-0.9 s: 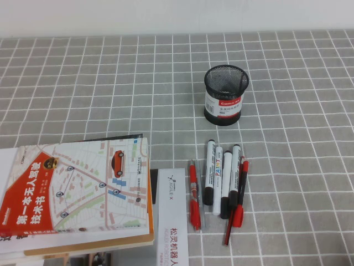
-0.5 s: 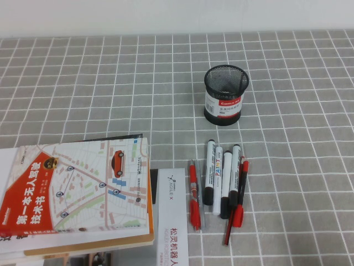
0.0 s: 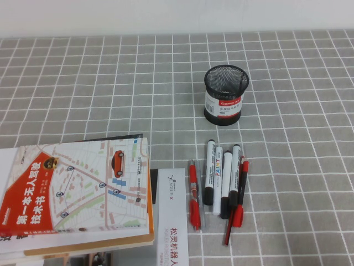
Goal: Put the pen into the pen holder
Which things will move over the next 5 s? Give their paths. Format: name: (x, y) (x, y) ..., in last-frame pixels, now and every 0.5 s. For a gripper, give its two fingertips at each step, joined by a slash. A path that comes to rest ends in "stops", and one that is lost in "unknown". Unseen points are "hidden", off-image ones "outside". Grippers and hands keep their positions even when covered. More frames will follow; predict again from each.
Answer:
white marker with black cap: (235, 176) (235, 176) (235, 176) (235, 176) (235, 176) (235, 176) (235, 177) (236, 181) (243, 170) (252, 86) (227, 33)
dark red pencil: (235, 201) (235, 201) (235, 201) (235, 201) (235, 201) (235, 201) (238, 201) (250, 204) stops
black pen with red cap: (241, 194) (241, 194) (241, 194) (241, 194) (241, 194) (241, 194) (244, 195) (257, 198) stops
robot's right gripper: outside outside outside outside (295, 159)/(295, 159) (247, 159)/(249, 158) (236, 166)/(247, 164) (232, 174)/(239, 173) (237, 159)/(242, 158) (250, 81)/(256, 80) (225, 31)/(231, 29)

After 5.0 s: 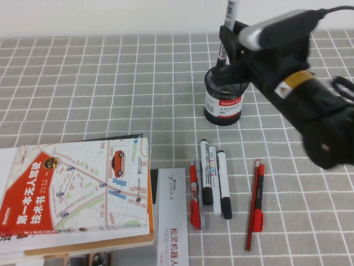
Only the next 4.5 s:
white marker with black cap: (227, 33) (231, 47) (231, 72) (231, 79) stops
robot's right gripper: (225, 31)/(231, 29) (230, 43)/(235, 41) (249, 37)/(262, 34) (324, 7)/(324, 7) (337, 58)/(337, 58) (321, 154)/(321, 154) outside outside outside outside

